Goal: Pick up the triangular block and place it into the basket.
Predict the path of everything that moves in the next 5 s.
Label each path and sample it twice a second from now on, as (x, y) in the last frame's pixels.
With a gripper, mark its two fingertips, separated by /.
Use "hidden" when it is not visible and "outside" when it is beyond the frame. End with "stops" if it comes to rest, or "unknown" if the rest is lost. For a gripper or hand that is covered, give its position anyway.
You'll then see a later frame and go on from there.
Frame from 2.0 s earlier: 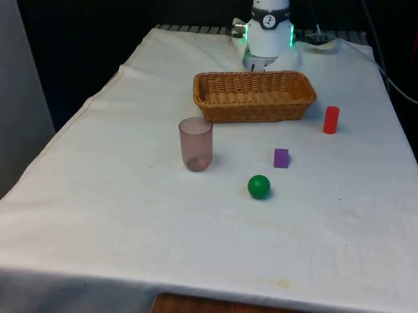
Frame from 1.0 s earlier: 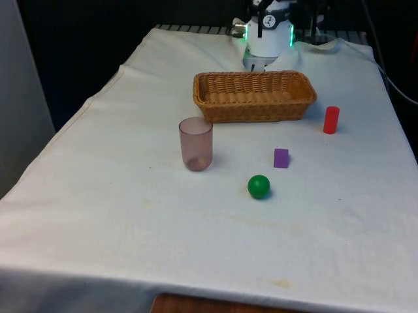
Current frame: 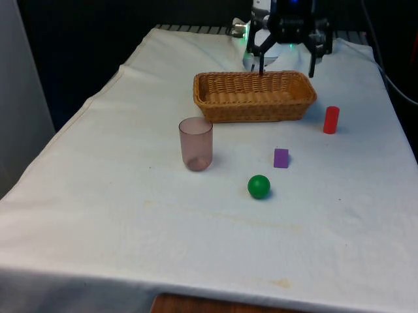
purple triangular block: (281, 158) (281, 158) (281, 158) (281, 158) (281, 158) (281, 158) (281, 158) (281, 158) (283, 158) (286, 145) (290, 128)
black robot gripper: (261, 75)/(311, 77) (259, 92)/(308, 95) (258, 103)/(306, 106) (259, 115)/(306, 117) (262, 125)/(308, 127) (263, 136)/(308, 139) (263, 146)/(307, 150) (262, 150)/(306, 153) (272, 156)/(295, 158) (278, 145)/(295, 146) (281, 128)/(299, 129)

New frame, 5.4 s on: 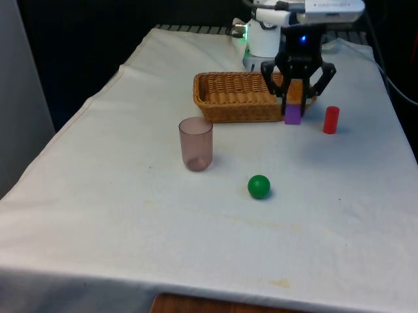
purple triangular block: (293, 114) (291, 90) (287, 71) (276, 68) (265, 65) (255, 62) (249, 70) (248, 84) (245, 93) (241, 92) (235, 89)
black robot gripper: (283, 115)/(302, 116) (281, 90)/(300, 91) (277, 72)/(297, 73) (266, 69)/(285, 70) (255, 66)/(273, 67) (246, 64)/(263, 63) (240, 71)/(257, 70) (239, 85)/(255, 85) (237, 93)/(251, 93) (232, 92)/(256, 92) (227, 90)/(261, 89)

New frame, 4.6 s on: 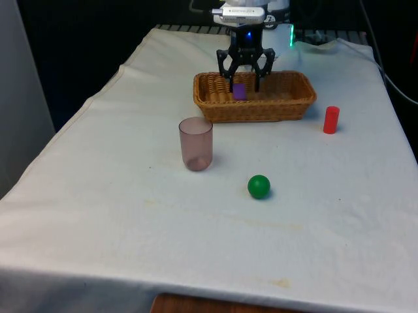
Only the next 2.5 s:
purple triangular block: (240, 92) (234, 89) (230, 100) stops
black robot gripper: (231, 92)/(257, 91) (226, 89)/(263, 88) (226, 89)/(263, 88) (229, 79)/(267, 77) (232, 68)/(270, 66) (234, 60)/(273, 57)

